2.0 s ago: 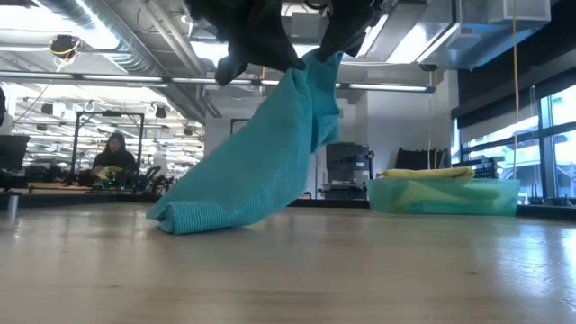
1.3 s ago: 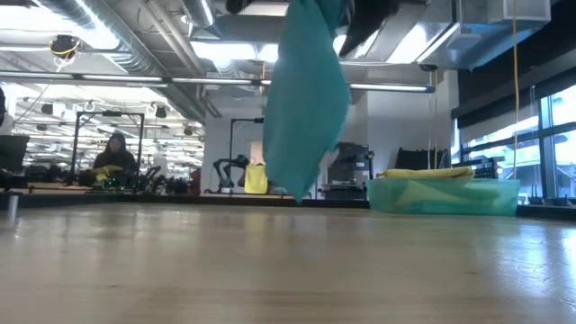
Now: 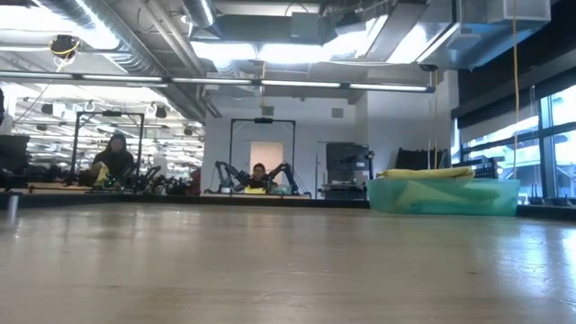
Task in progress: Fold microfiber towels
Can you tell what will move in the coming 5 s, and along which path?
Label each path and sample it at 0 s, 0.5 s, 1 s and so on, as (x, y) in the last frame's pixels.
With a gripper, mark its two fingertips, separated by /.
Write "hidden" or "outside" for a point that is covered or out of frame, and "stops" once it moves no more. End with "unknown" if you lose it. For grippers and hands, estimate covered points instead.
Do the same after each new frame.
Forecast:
teal microfiber towel: hidden hidden hidden hidden hidden (300, 7) (461, 32) (381, 41) (399, 44) (430, 44) (430, 40)

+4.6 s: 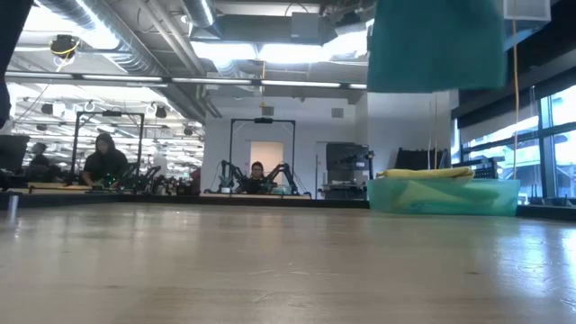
teal microfiber towel: (436, 43) (428, 40) (416, 49) (437, 43) (435, 45) (427, 48) (430, 53) (432, 58) (429, 61) (436, 63) (424, 68)

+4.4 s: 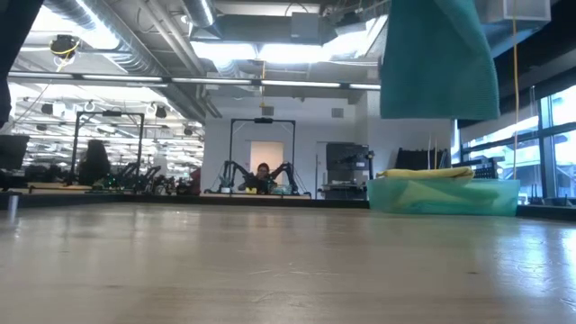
teal microfiber towel: (438, 62) (426, 67) (414, 71) (402, 76) (323, 105) (315, 114) (321, 122) (313, 119) (307, 116) (311, 148) (313, 169)
robot's left gripper: outside outside outside outside (293, 29)/(293, 29) (272, 40)/(272, 40) (262, 8)/(262, 8) (271, 57)/(271, 57) (263, 47)/(263, 47) (244, 98)/(244, 98) (256, 129)/(256, 129)
robot's right gripper: outside outside outside outside (349, 34)/(348, 34) (341, 44)/(341, 44) outside (351, 53)/(351, 53) (345, 33)/(345, 33) (397, 74)/(396, 74) (386, 116)/(385, 116)

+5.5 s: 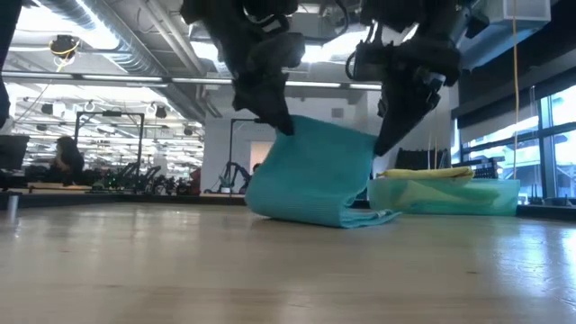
teal microfiber towel: (313, 177) (340, 184) (351, 183) (373, 188) (367, 190) (364, 199) (362, 210) (362, 210) (362, 209) (369, 192) (394, 132)
robot's left gripper: (288, 134)/(288, 134) (317, 145)/(317, 145) (336, 140)/(336, 140) (356, 157)/(356, 157) (351, 161)/(351, 161) (346, 163)/(349, 163) (321, 159)/(326, 158) (253, 67)/(256, 63) (208, 22)/(210, 15) (190, 22)/(191, 15) (186, 17)/(189, 8)
robot's right gripper: (378, 154)/(378, 154) (406, 178)/(406, 178) (421, 181)/(421, 181) (448, 187)/(448, 187) (438, 185)/(438, 185) (437, 187)/(438, 184) (429, 174)/(430, 177) (333, 160)/(339, 166) (340, 236)/(348, 229) (345, 220)/(346, 220) (389, 113)/(389, 113)

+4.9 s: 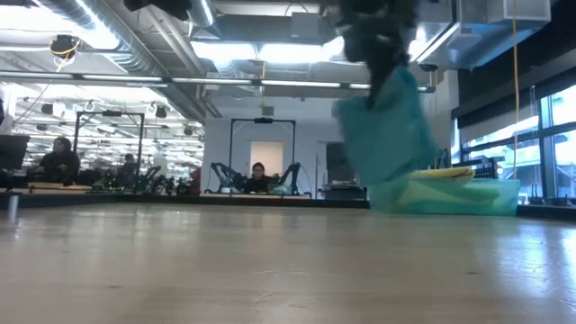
teal microfiber towel: (387, 131) (422, 140) (456, 149) (451, 151) (462, 138) (474, 131) (475, 148) (464, 162) (439, 166) (441, 170) (442, 172)
robot's left gripper: (187, 18)/(189, 9) (183, 8)/outside outside outside (171, 0)/outside outside outside outside outside outside outside
robot's right gripper: (365, 116)/(365, 116) (445, 101)/(446, 101) (440, 129)/(441, 129) (410, 156)/(411, 156) (441, 123)/(441, 123) (455, 114)/(456, 114) (460, 134)/(460, 134) (445, 147)/(445, 147) (409, 159)/(411, 159) (401, 154)/(410, 156) (419, 158)/(427, 159)

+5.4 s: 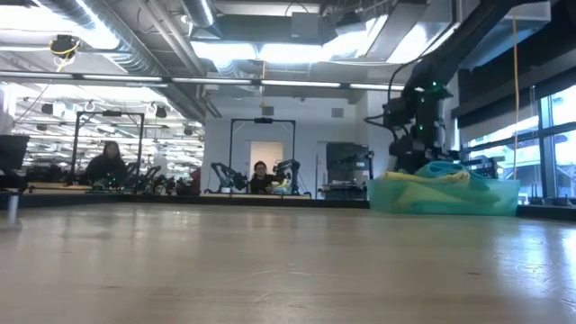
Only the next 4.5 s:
robot's left gripper: outside outside outside outside outside outside outside (162, 57)/(162, 57) (161, 90)/(161, 90) (163, 81)/(163, 80)
robot's right gripper: (424, 192)/(429, 192) (419, 164)/(423, 164) (417, 170)/(422, 170) (410, 182)/(414, 182) (387, 93)/(391, 95) (409, 20)/(410, 28) (449, 36)/(448, 47) (439, 88)/(439, 99) (470, 68)/(461, 75) (477, 65)/(467, 70)

